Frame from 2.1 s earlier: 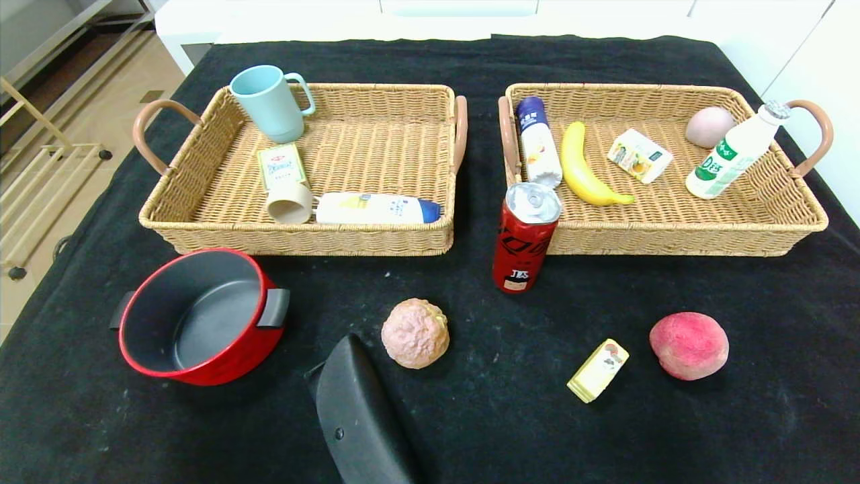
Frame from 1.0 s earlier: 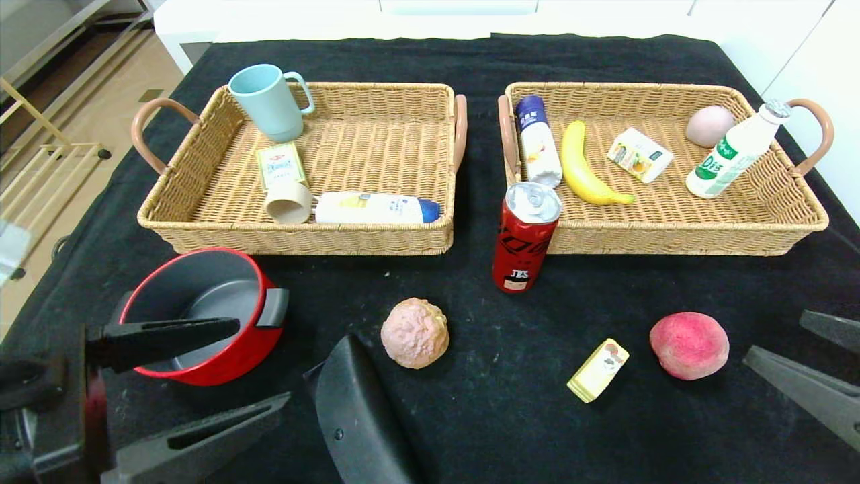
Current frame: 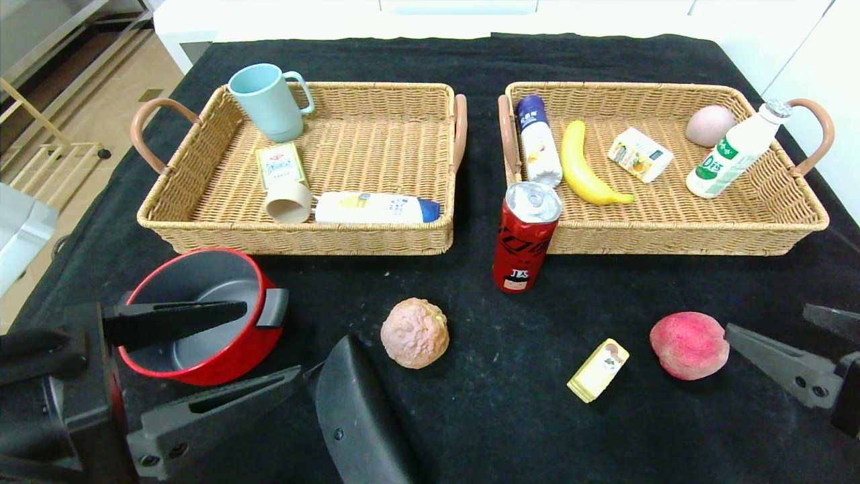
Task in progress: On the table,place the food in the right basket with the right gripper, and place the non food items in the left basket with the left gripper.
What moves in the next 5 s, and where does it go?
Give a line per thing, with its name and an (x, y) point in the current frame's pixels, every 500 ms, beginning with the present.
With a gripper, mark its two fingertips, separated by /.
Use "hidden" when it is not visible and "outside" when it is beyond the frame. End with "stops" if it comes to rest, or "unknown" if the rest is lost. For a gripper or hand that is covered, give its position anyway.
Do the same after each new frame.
red peach: (689, 346) (689, 346) (689, 346) (689, 346) (689, 346) (689, 346) (689, 346) (689, 346) (689, 346) (700, 336) (711, 287)
robot's left gripper: (240, 310)/(289, 377) (234, 307)/(285, 371) (230, 306)/(282, 366) (227, 303)/(279, 363) (221, 299)/(275, 357) stops
robot's right gripper: (734, 325)/(812, 308) (719, 306)/(808, 310) (689, 303)/(777, 311) (663, 316)/(747, 331) (654, 325)/(736, 340) (646, 331)/(727, 347) (654, 336)/(711, 347) (653, 340)/(706, 351) (654, 343)/(707, 354) (664, 324)/(719, 334) (674, 274)/(729, 282)

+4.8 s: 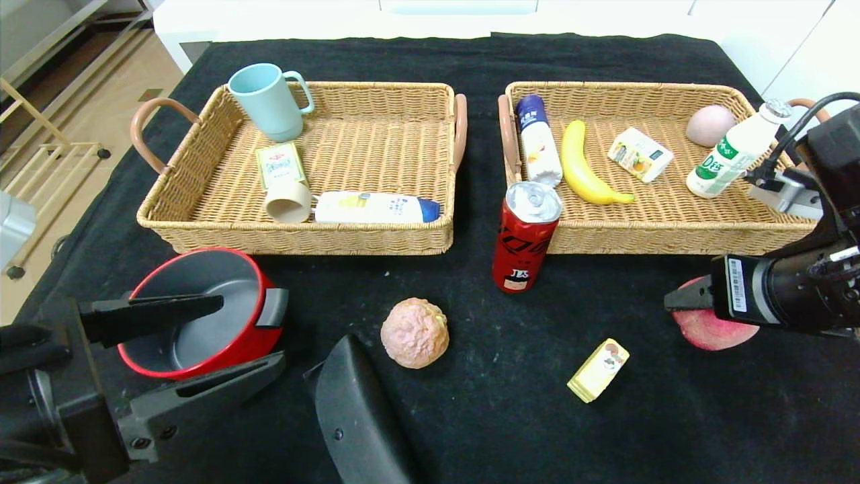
red peach: (714, 312) (707, 250) (686, 197) (662, 158) (647, 151) (634, 159) (625, 167) stops
robot's right gripper: (676, 296)/(732, 306) (667, 236)/(721, 243) (649, 165)/(698, 177) (636, 138)/(681, 149) (623, 136)/(666, 145) (614, 143)/(664, 153) (609, 145)/(668, 157) (612, 169)/(680, 178) (624, 231)/(700, 243) (601, 297)/(683, 311) (582, 338)/(665, 346)

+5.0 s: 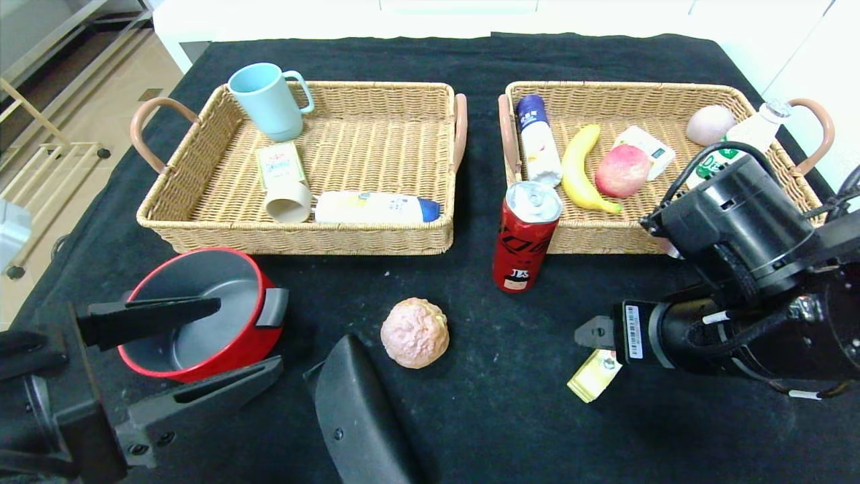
small yellow snack packet: (598, 370) (598, 370) (598, 370) (598, 370) (602, 377) (604, 380) (619, 390) (641, 370) (661, 310) (682, 221) (691, 180)
robot's right gripper: (582, 338)/(665, 346) (563, 355)/(645, 360) (560, 362)/(642, 366) (571, 365)/(627, 368) (590, 368)/(608, 369) (591, 371)/(608, 371) (605, 378)/(624, 378) (625, 350)/(644, 349) (646, 289)/(665, 289) (674, 198)/(692, 199) (685, 159)/(702, 161)

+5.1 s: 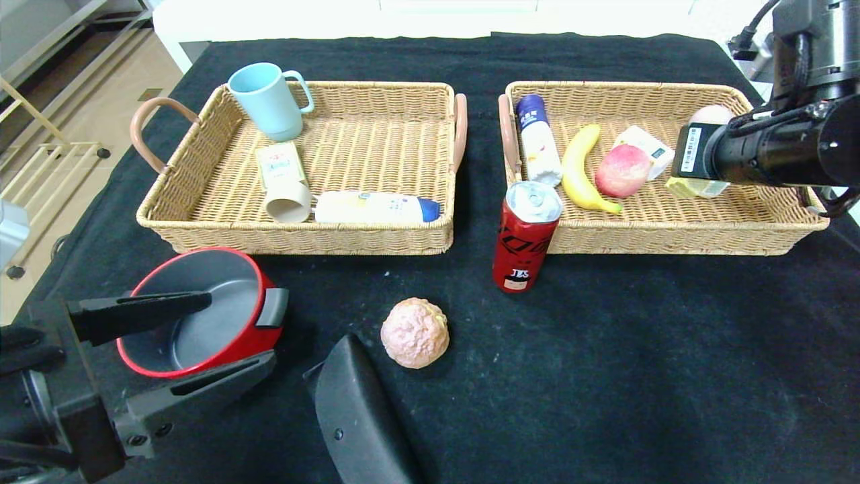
small yellow snack packet: (692, 175) (684, 180) (671, 193) (649, 213) (635, 213) (633, 212) (633, 212) (633, 212) (633, 212) (633, 212) hidden
robot's right gripper: (685, 160)/(702, 162) (683, 153)/(700, 155) (665, 155)/(712, 160) (658, 153)/(723, 160) (653, 153)/(726, 159) (650, 186)/(731, 185) (634, 253)/(711, 238) (595, 289)/(663, 259) (517, 282)/(584, 249) (491, 260)/(560, 233) (481, 241)/(552, 218)

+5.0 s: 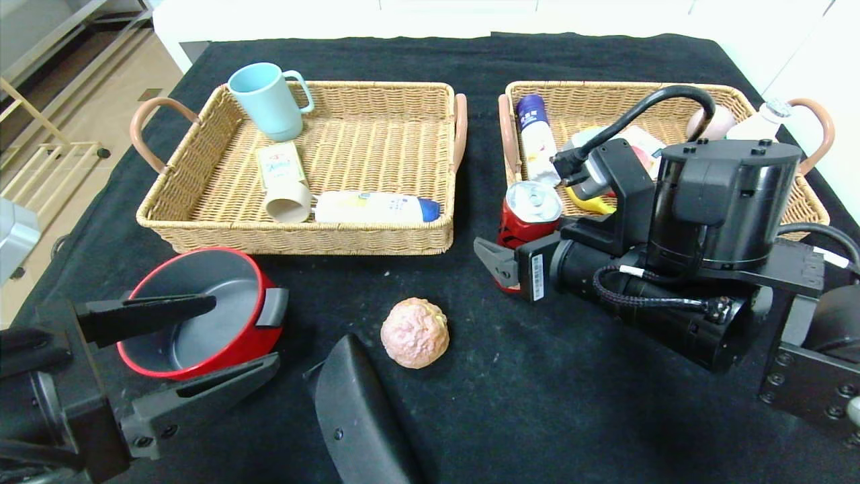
red soda can: (525, 238) (525, 238) (528, 235) (529, 234) (539, 236) (597, 181) (615, 154) (604, 150) (593, 147) (581, 157) (570, 170)
robot's left gripper: (212, 303)/(267, 363) (212, 303)/(267, 363) (212, 305)/(268, 365) (211, 303)/(266, 364) (210, 302)/(265, 362) (210, 303)/(266, 363) (211, 304)/(267, 364) (210, 303)/(265, 363) (210, 303)/(265, 363) (250, 319)/(304, 370) (210, 302)/(265, 362)
robot's right gripper: (481, 241)/(552, 218) (484, 238)/(554, 217) (504, 225)/(546, 215) (505, 229)/(545, 218) (511, 230)/(551, 219) (564, 174)/(610, 167) (613, 96)/(660, 96) (588, 106)/(632, 106) (568, 132)/(610, 131) (556, 157)/(596, 154) (548, 162)/(591, 159)

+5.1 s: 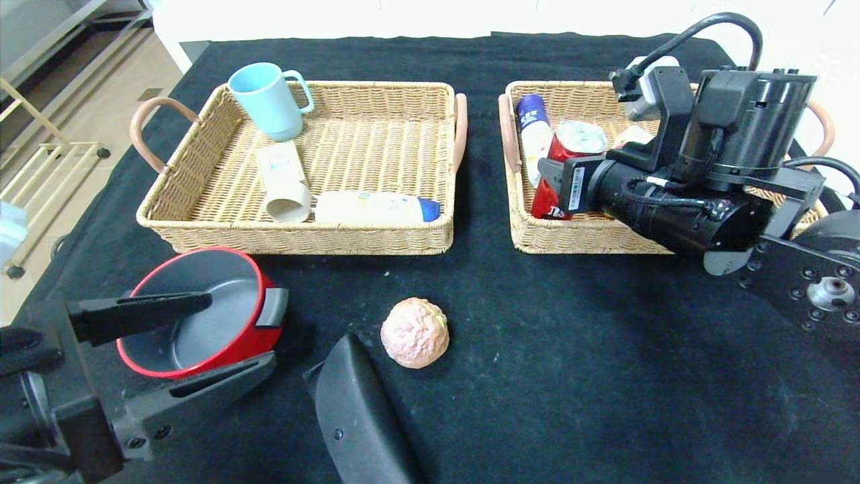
robot's left gripper: (207, 301)/(263, 361) (206, 300)/(262, 361) (206, 301)/(262, 363) (206, 300)/(261, 362) (205, 301)/(261, 362) (184, 301)/(246, 359) (153, 298)/(224, 348) (154, 302)/(234, 338) (182, 322)/(261, 351) (191, 344)/(268, 371) (202, 341)/(277, 363)
robot's right gripper: (545, 163)/(594, 160) (545, 169)/(608, 163) (585, 177)/(659, 169) (600, 243)/(672, 220) (578, 303)/(642, 260) (572, 346)/(623, 281) (584, 346)/(627, 279) (587, 355)/(629, 293) stops

